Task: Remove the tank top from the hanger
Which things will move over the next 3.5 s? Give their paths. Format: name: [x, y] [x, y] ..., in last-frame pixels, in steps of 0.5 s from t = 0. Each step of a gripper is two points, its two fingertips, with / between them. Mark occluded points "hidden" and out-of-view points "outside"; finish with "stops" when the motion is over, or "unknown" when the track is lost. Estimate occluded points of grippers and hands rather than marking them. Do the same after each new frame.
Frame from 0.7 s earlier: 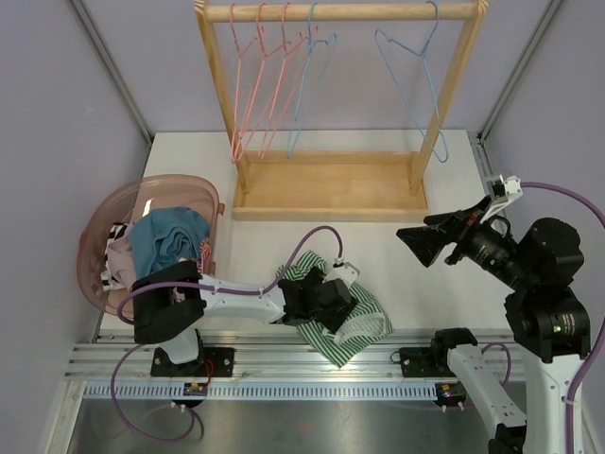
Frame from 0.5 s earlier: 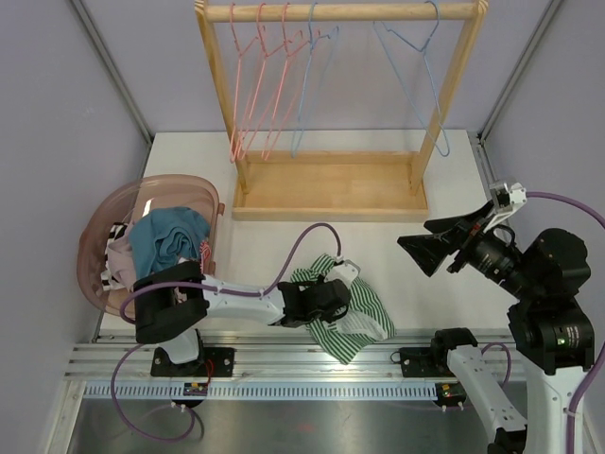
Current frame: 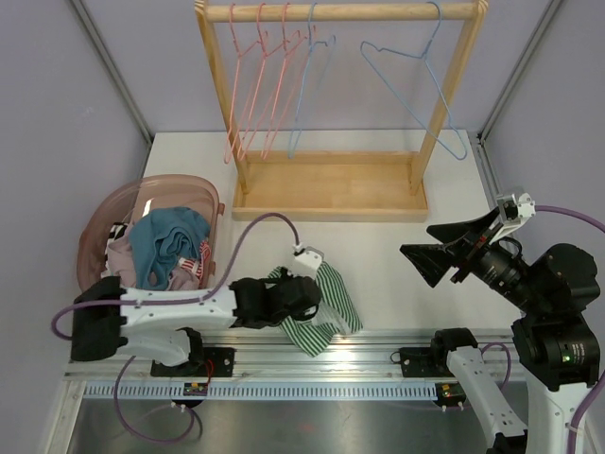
green and white striped tank top: [316, 305] [240, 253] [183, 221] [170, 228] [165, 226] [161, 227] stops
robot's left gripper: [301, 292]/[302, 293] [223, 238]/[224, 238] [139, 220]/[140, 219] [154, 234]/[157, 232] [139, 217]/[170, 196] [131, 242]/[173, 233] [128, 274]/[171, 273] [130, 277]/[173, 276]
robot's right gripper: [404, 244]/[428, 226] [404, 242]/[429, 224] [408, 242]/[431, 221] [403, 245]/[423, 223] [413, 234]/[444, 230] [441, 237]/[481, 241] [449, 249]/[491, 251] [450, 249]/[493, 250]

